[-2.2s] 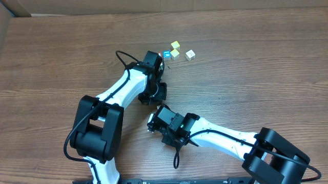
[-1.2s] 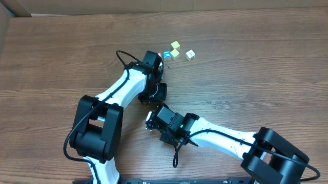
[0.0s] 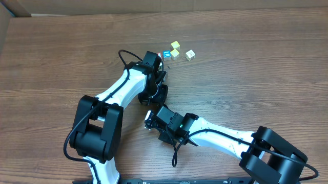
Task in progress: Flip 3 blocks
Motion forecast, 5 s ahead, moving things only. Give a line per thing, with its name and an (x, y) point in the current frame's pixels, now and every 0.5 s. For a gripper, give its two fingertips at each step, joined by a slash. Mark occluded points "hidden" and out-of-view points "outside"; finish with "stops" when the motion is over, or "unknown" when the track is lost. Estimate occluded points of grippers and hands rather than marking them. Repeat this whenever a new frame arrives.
robot's left gripper: (162, 101)/(162, 101) (163, 101)/(163, 101) (164, 101)/(164, 101) (164, 100)/(164, 100) (164, 101)/(164, 101) (163, 86)/(163, 86) (112, 57)/(112, 57) (78, 68)/(79, 68) (71, 77)/(95, 61) stops
robot's right gripper: (165, 130)/(165, 130) (165, 130)/(165, 130) (164, 129)/(164, 129) (163, 129)/(163, 129) (163, 130)/(163, 130) (154, 124)/(155, 122) (195, 70)/(197, 69) (234, 65)/(260, 69) (234, 66)/(261, 70) (234, 66)/(261, 70) (248, 64)/(278, 68)

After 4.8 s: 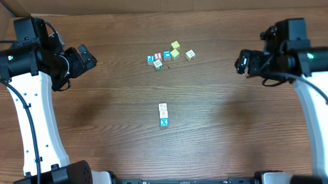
robot's right gripper: (236, 65)/(263, 69) (273, 86)/(310, 86) (295, 155)/outside (273, 140)/(308, 135) (276, 109)/(314, 102) (270, 105)/(306, 97) (258, 102)/(290, 95) (243, 102)/(269, 99) (239, 105)/(267, 101) stops

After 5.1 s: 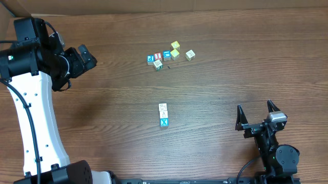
robot's left gripper: (71, 77)/(95, 61) (72, 79)/(102, 67) (58, 109)/(93, 100) (31, 125)/(73, 125) (63, 103)/(95, 101) (82, 104)/(106, 99) (94, 108)/(120, 107) stops

